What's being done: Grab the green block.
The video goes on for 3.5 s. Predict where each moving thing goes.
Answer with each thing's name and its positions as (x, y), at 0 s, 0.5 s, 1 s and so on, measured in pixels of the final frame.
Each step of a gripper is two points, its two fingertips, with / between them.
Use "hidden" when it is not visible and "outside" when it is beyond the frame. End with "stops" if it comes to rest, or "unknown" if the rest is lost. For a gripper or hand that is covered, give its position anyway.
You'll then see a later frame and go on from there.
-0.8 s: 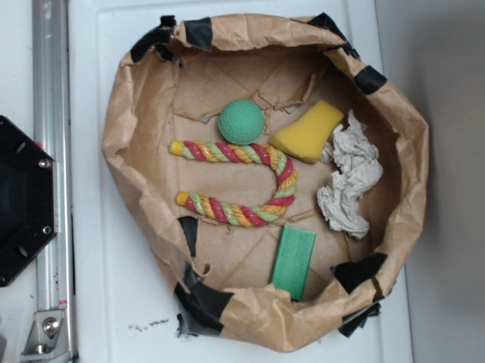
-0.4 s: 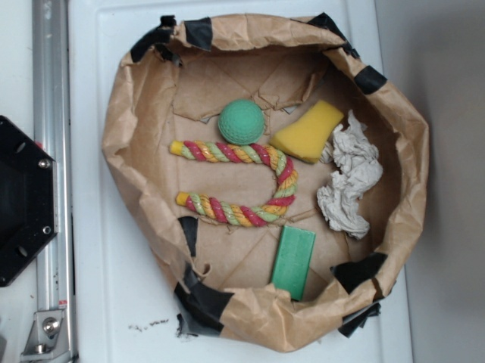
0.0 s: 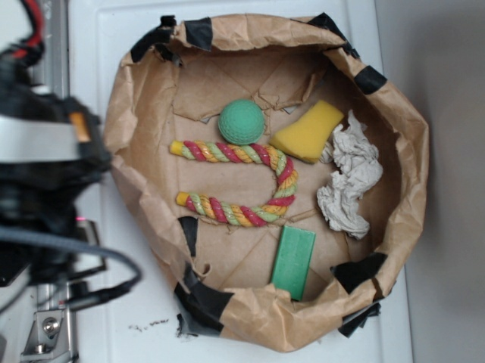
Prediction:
green block: (293, 262) (293, 262) (293, 262) (293, 262) (283, 260) hidden (257, 240) hidden
multicolored twisted rope: (236, 183) (236, 183) (236, 183) (236, 183) (237, 183) (238, 182) (237, 175) (237, 172)
black robot gripper: outside outside outside (255, 243)/(326, 254) (255, 252)/(317, 263) (249, 251)/(292, 261) (240, 241)/(280, 249) (228, 203)/(275, 212)

